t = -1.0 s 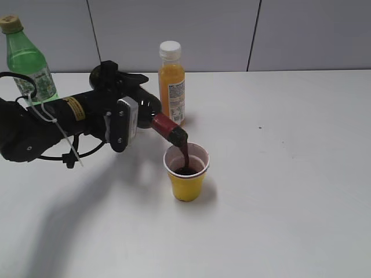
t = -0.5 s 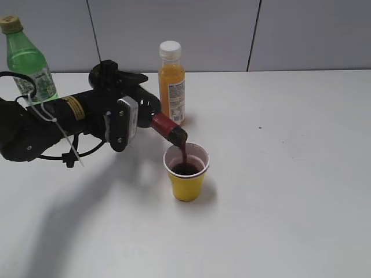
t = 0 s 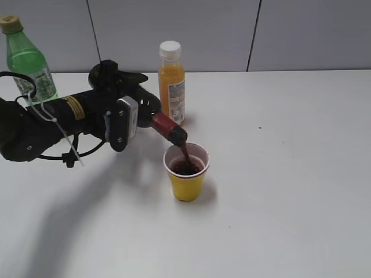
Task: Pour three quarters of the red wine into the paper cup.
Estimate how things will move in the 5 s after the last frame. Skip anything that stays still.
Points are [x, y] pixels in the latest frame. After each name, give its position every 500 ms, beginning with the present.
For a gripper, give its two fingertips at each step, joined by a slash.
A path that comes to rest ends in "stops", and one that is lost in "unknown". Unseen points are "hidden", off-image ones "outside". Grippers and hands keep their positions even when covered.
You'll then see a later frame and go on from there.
dark red wine bottle: [133, 102] [135, 103] [137, 104] [137, 103] [137, 103] [139, 104] [137, 85] [125, 78] [110, 74] [112, 93] [114, 91]
robot's left gripper: [130, 65]/[129, 91] [130, 65]/[129, 91] [133, 67]/[133, 93] [132, 66]/[132, 93] [132, 66]/[134, 93] [131, 68]/[137, 96] [122, 61]/[142, 85] [109, 63]/[134, 76] [96, 64]/[121, 71] [97, 84]/[122, 90] [99, 82]/[124, 88]

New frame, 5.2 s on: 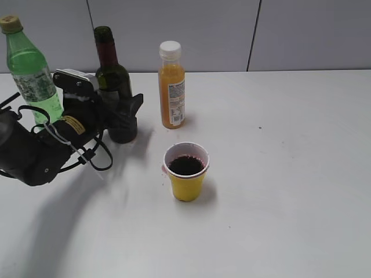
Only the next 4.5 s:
robot's left gripper: [99, 82]/[124, 88] [98, 82]/[122, 88] [94, 82]/[122, 89] [86, 77]/[115, 87] [69, 91]/[100, 102] [2, 78]/[44, 87] outside outside stops

